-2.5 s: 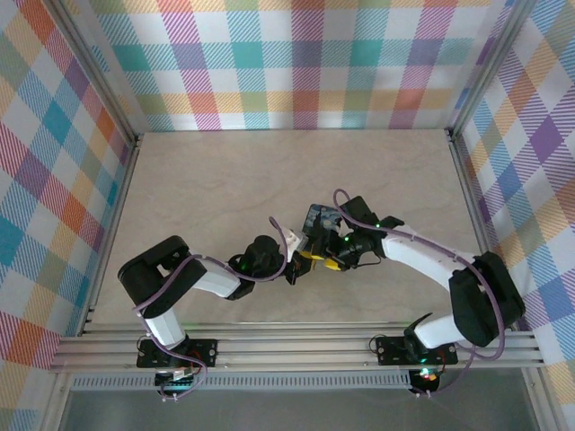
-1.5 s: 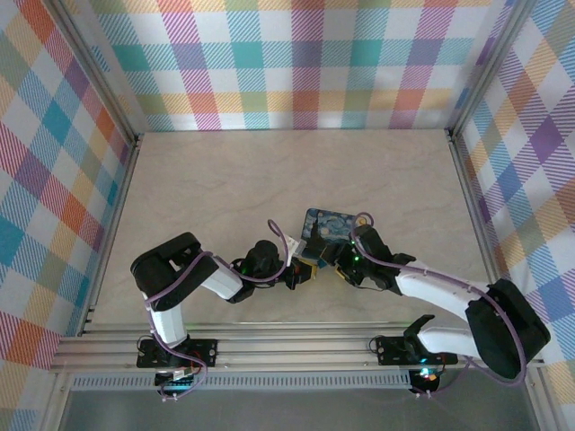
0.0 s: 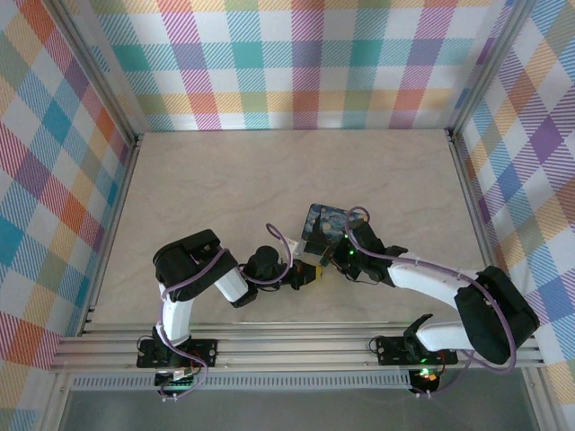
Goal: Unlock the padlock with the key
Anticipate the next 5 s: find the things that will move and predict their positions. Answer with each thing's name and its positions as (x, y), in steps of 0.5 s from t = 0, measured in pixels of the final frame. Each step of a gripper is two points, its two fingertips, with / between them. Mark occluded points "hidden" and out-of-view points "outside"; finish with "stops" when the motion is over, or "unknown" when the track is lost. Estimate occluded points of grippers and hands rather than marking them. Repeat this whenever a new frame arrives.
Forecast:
robot's right gripper: (326, 256)/(329, 260) (325, 261)/(328, 263) (317, 260)/(330, 269) (324, 258)/(339, 270) (325, 267)/(340, 279) (319, 257)/(330, 266) (318, 254)/(330, 264) (321, 256)/(329, 262) (327, 260)/(328, 260) (327, 261)/(329, 262) (318, 259)/(335, 269)

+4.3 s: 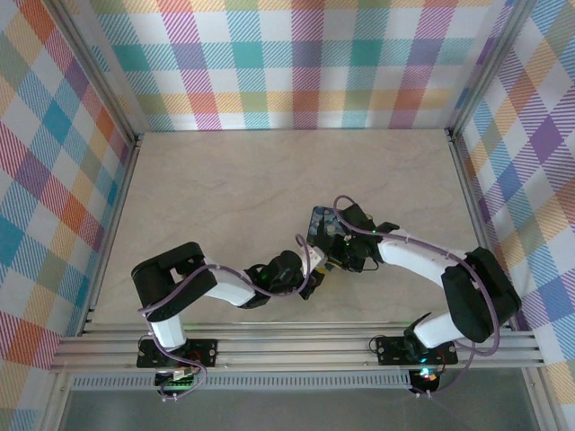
small teal padlock: (329, 265) (330, 268) (330, 266) (330, 265) (331, 264) (331, 264) (330, 262) (328, 261) (328, 260) hidden (322, 253)
small metal key: hidden hidden hidden hidden (326, 272) (325, 272) (326, 270) (325, 269) (324, 268) hidden (318, 261)
robot's left gripper: (325, 274)/(325, 274) (322, 275)/(322, 275) (322, 270)/(322, 270) (323, 268)/(323, 268) (325, 266)/(325, 266) (323, 268)/(323, 268) (324, 268)/(324, 268) (325, 267)/(325, 267) (325, 269)/(325, 269) (323, 269)/(323, 269) (320, 258)/(320, 258)
robot's right gripper: (329, 261)/(330, 262) (316, 256)/(332, 266) (326, 262)/(344, 273) (325, 266)/(341, 277) (325, 259)/(339, 271) (330, 254)/(343, 268) (325, 255)/(337, 267) (326, 255)/(331, 260) (324, 257)/(329, 260) (324, 258)/(329, 261) (320, 249)/(325, 252)

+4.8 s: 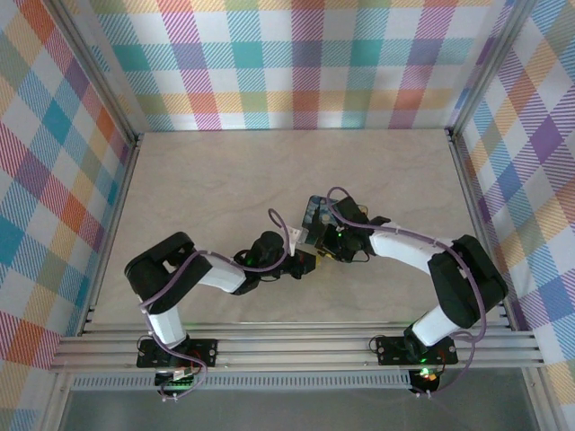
blue Starry Night tin box: (334, 224) (335, 226) (335, 228) (335, 230) (337, 231) (338, 232) (336, 232) (330, 232) (324, 233) (306, 231) (287, 229)
small teal padlock: (322, 252) (322, 255) (322, 257) (322, 259) (325, 260) (330, 262) hidden hidden (304, 257) hidden hidden
robot's left gripper: (318, 258)/(318, 258) (318, 256)/(323, 257) (306, 252)/(311, 253) (314, 264)/(319, 264) (321, 262)/(321, 262) (330, 265)/(330, 265) (314, 269)/(314, 269) (310, 269)/(310, 269) (297, 263)/(297, 263) (269, 251)/(269, 251) (257, 245)/(257, 245)
robot's right gripper: (317, 249)/(322, 252) (319, 251)/(324, 254) (320, 253)/(325, 257) (320, 253)/(325, 256) (320, 253)/(325, 256) (329, 255)/(335, 258) (318, 250)/(332, 256) (327, 257)/(339, 264) (329, 254)/(336, 260) (333, 247)/(340, 252) (331, 240)/(339, 245)

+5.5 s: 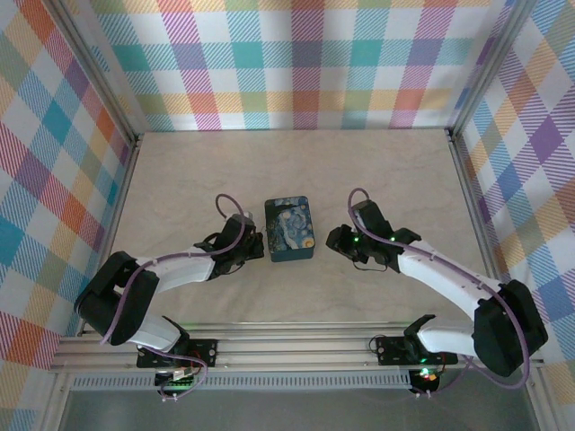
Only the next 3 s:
robot's left gripper: (258, 243)/(258, 243) (260, 239)/(260, 239) (242, 231)/(242, 231) (205, 239)/(220, 233) (173, 204)/(207, 199) (177, 221)/(209, 218) (178, 218)/(209, 214)
robot's right gripper: (329, 242)/(338, 246) (327, 244)/(336, 248) (327, 242)/(336, 247) (338, 229)/(362, 237) (381, 215)/(415, 220) (388, 220)/(420, 223) (382, 211)/(413, 213)

